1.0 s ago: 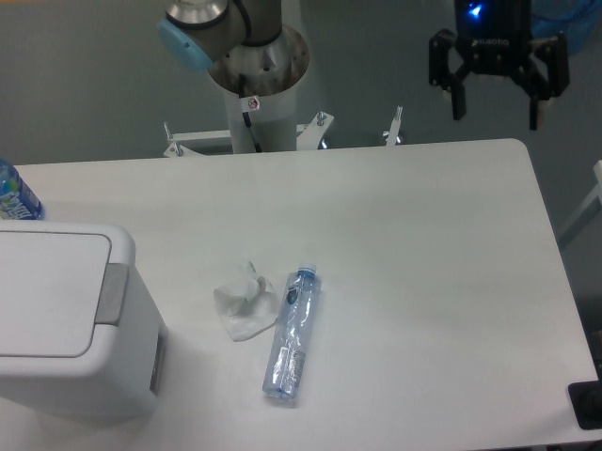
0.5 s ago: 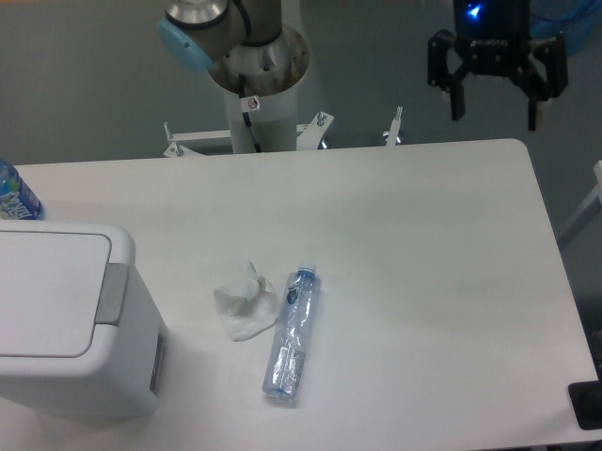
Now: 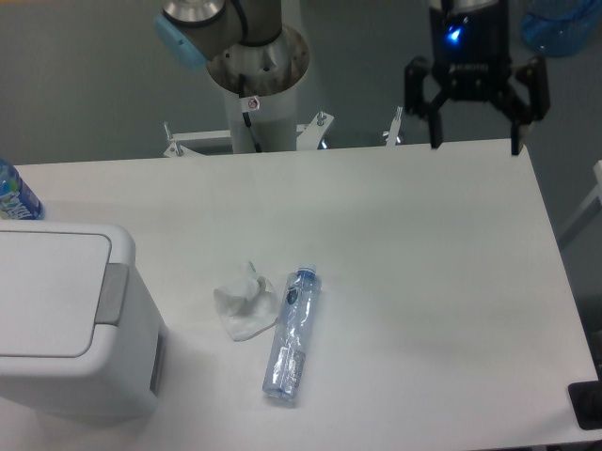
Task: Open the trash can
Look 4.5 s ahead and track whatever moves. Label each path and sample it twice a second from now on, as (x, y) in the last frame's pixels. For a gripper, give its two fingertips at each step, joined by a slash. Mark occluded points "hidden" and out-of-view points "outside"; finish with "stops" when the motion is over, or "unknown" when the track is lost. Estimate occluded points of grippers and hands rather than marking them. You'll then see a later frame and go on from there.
gripper: (498, 160)/(423, 155) (438, 227)/(358, 232) (351, 272)/(271, 275) (269, 295)/(191, 292) (209, 317)/(131, 311) (186, 327)/(108, 319) (176, 330)/(99, 321) stops

